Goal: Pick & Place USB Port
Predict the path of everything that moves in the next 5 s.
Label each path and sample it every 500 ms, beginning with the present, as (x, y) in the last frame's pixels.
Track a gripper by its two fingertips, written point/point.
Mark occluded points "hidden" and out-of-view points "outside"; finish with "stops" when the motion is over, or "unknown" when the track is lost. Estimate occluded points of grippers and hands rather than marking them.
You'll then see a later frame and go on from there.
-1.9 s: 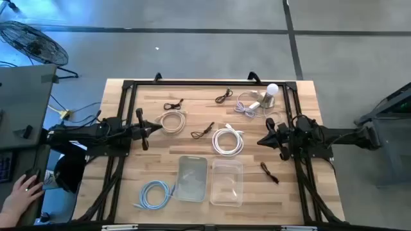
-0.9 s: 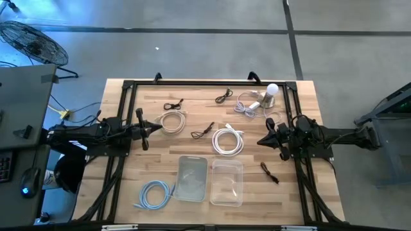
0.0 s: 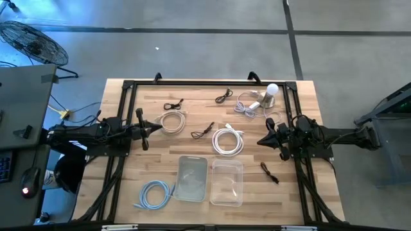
robot's left gripper: (163, 127)/(163, 127) (163, 127)/(163, 127) (162, 126)/(162, 126) (163, 128)/(163, 128) (161, 120)/(161, 120) (151, 109)/(151, 109) (146, 92)/(146, 92) (149, 89)/(149, 90) (149, 89)/(149, 90) (150, 94)/(150, 94) (150, 95)/(150, 95)
robot's right gripper: (257, 144)/(257, 144) (257, 144)/(257, 144) (257, 144)/(257, 144) (257, 143)/(257, 143) (265, 132)/(265, 132) (279, 110)/(279, 110) (287, 72)/(287, 72) (281, 54)/(282, 52) (267, 63)/(272, 55) (257, 92)/(263, 82) (268, 124)/(273, 115)

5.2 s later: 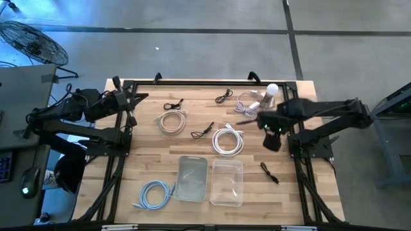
robot's left gripper: (150, 95)/(150, 95) (156, 102)/(156, 102) (165, 112)/(165, 112) (165, 111)/(165, 111) (165, 113)/(165, 113) stops
robot's right gripper: (270, 141)/(274, 131) (269, 163)/(272, 154) (269, 167)/(273, 158) (264, 176)/(268, 168) stops

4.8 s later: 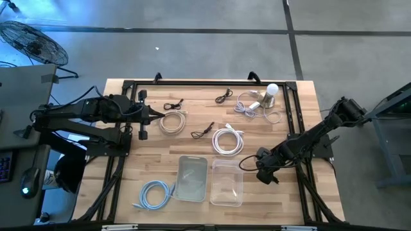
black bundled USB cable: (269, 173) (268, 171) (266, 169) (262, 165) (237, 139) (232, 142) (225, 136) (218, 131) (213, 126) stops
robot's left gripper: (165, 116)/(165, 116) (165, 116)/(165, 116) (165, 116)/(165, 116) (170, 116)/(170, 116) (184, 121)/(184, 121) (189, 118)/(189, 126) (209, 122)/(206, 135) (216, 119)/(212, 131) (217, 121)/(213, 132) (215, 121)/(214, 124) (216, 122)/(216, 122)
robot's right gripper: (264, 174)/(269, 167) (265, 174)/(269, 168) (268, 171)/(269, 170) (258, 164)/(259, 163) (235, 138)/(235, 137) (230, 142)/(230, 141) (223, 138)/(223, 137) (219, 130)/(219, 129) (211, 127)/(211, 126) (211, 125)/(211, 124) (213, 131)/(213, 126)

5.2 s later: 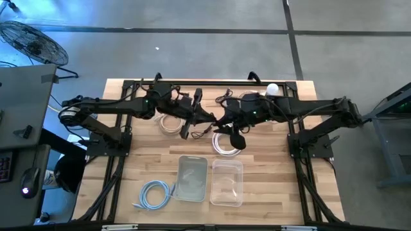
black bundled USB cable: (215, 123) (211, 119) (182, 124) (180, 146) (196, 173) (190, 176) (190, 172) stops
robot's left gripper: (216, 121)/(216, 121) (207, 115)/(207, 115) (181, 123)/(181, 123) (182, 144)/(182, 144) (197, 169)/(197, 169) (191, 172)/(191, 172) (186, 175)/(188, 177) (189, 170)/(193, 174) (193, 158)/(195, 162) (174, 123)/(176, 129) (162, 121)/(164, 128)
robot's right gripper: (214, 131)/(213, 126) (215, 136)/(215, 130) (232, 120)/(232, 115) (258, 107)/(259, 101) (269, 124)/(267, 118) (271, 129)/(269, 124) (270, 129)/(268, 123) (268, 123)/(267, 117) (259, 110)/(260, 104) (248, 111)/(249, 106) (238, 120)/(240, 110)

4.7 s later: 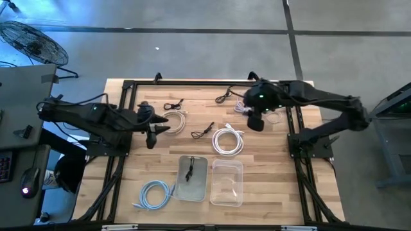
white coiled cable: (228, 141) (228, 141) (228, 141) (228, 141) (228, 141) (229, 138) (230, 133) (231, 128) (232, 139) (232, 160) (232, 182)
robot's left gripper: (168, 120)/(170, 127) (158, 119)/(160, 126) (149, 116)/(150, 123) (148, 113)/(150, 121) (148, 113)/(149, 121) (147, 113)/(149, 121) (146, 112)/(148, 119) (146, 111)/(148, 118) (145, 109)/(148, 116) (153, 112)/(156, 119) (157, 119)/(159, 126)
robot's right gripper: (242, 115)/(243, 108) (236, 121)/(238, 112) (235, 128)/(239, 121) (232, 129)/(236, 122) (231, 135)/(235, 128) (231, 138)/(234, 132) (232, 133)/(233, 132) (233, 115)/(234, 113) (240, 142)/(240, 140) (238, 164)/(238, 162) (233, 173)/(232, 171)

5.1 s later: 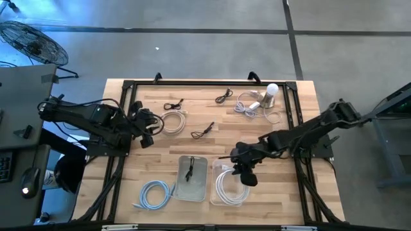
white coiled cable: (232, 186) (227, 186) (226, 181) stops
robot's right gripper: (232, 174)/(232, 172) (226, 174)/(226, 172) (225, 169)/(224, 168) (227, 172)/(226, 170) (226, 172)/(226, 168) (225, 169)/(225, 165) (227, 145)/(227, 140) (226, 123)/(227, 117) (221, 99)/(224, 89) (229, 89)/(232, 79) (229, 86)/(231, 77)

